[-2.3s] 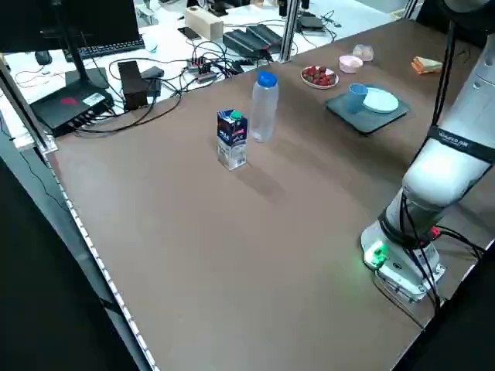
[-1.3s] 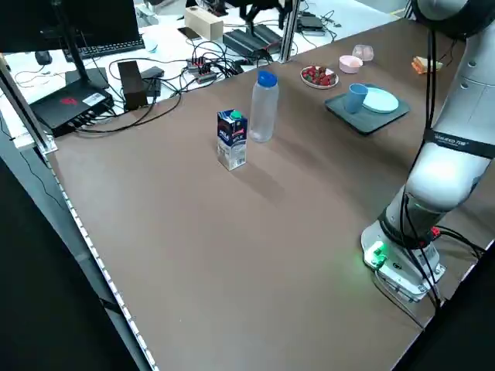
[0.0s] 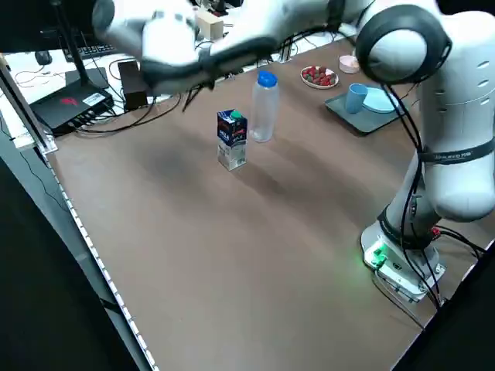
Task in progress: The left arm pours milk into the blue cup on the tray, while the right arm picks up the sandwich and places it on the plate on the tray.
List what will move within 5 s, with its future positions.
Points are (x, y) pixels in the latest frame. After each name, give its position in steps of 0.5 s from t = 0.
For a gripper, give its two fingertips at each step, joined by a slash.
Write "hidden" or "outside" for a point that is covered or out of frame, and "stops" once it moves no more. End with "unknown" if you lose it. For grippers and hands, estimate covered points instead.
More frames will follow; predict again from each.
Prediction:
blue and white milk carton: (232, 140) (232, 140) (232, 140) (232, 140) (232, 140) (232, 140) (232, 140) (232, 140) (232, 140) (233, 131) (241, 105)
triangular sandwich: hidden hidden hidden hidden (427, 66) (427, 63) (427, 60) (424, 58) (412, 60) hidden hidden
left gripper: (198, 54)/(224, 62) (202, 81)/(225, 92) (207, 107)/(226, 123) (210, 119)/(230, 135) (214, 128)/(233, 144) (216, 129)/(236, 145) (219, 129)/(238, 145) (221, 129)/(240, 144) (224, 131)/(240, 143) (227, 122)/(241, 134) (234, 94)/(250, 105)
right gripper: outside outside (421, 53)/(432, 49) (421, 58)/(430, 54) (421, 65)/(427, 60) (422, 63)/(427, 58) (422, 59)/(427, 55) (419, 56)/(424, 52) (405, 56)/(411, 52) (389, 66)/(396, 63) (378, 79)/(385, 76)

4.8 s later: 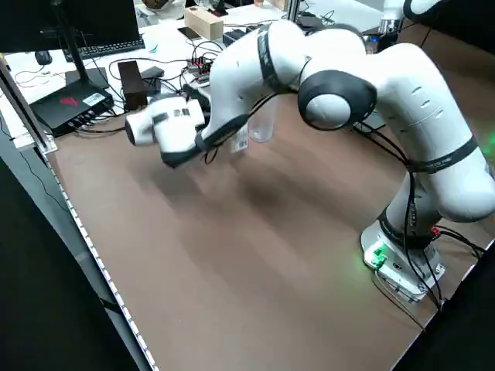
blue and white milk carton: (234, 122) (251, 79) (277, 49) (313, 41) (335, 42) (336, 57) (338, 70) (342, 73) (342, 75) (342, 77) (331, 66)
left gripper: (227, 113)/(242, 124) (244, 67)/(261, 77) (268, 37)/(288, 45) (305, 30)/(327, 37) (328, 31)/(350, 39) (334, 46)/(353, 58) (338, 58)/(355, 73) (343, 62)/(357, 78) (343, 65)/(357, 81) (343, 67)/(356, 84) (331, 55)/(344, 71)
right gripper: (379, 77)/(386, 73) (376, 83)/(384, 80) (380, 73)/(388, 71) (396, 39)/(404, 37) (405, 19)/(413, 17) outside outside outside outside outside outside

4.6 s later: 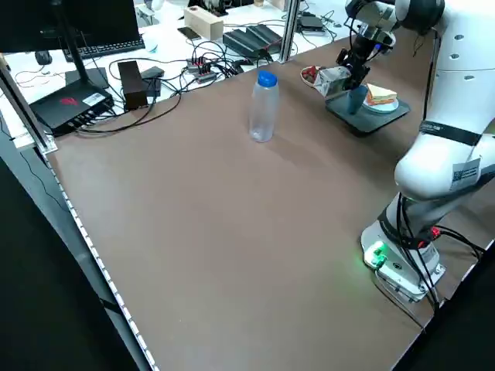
blue and white milk carton: (342, 77) (328, 63) (314, 49) (300, 40) (285, 50) (271, 66) (260, 95) (249, 123) (243, 140) (239, 145) (237, 148)
left gripper: (343, 68)/(356, 84) (327, 51)/(341, 67) (311, 35)/(325, 50) (295, 24)/(310, 38) (278, 35)/(294, 48) (263, 53)/(279, 64) (253, 83)/(268, 95) (242, 113)/(257, 125) (236, 131)/(250, 142) (232, 136)/(247, 148) (224, 135)/(240, 148)

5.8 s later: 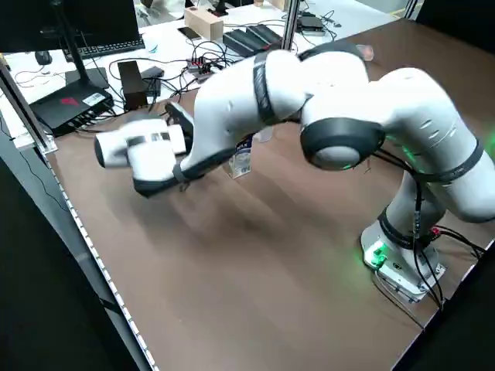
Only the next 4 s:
left gripper: (204, 122)/(224, 139) (228, 81)/(249, 93) (253, 40)/(274, 47) (272, 26)/(299, 26) (280, 20)/(311, 15) (281, 17)/(311, 10) (283, 16)/(311, 8) (285, 17)/(310, 11) (288, 18)/(308, 15)

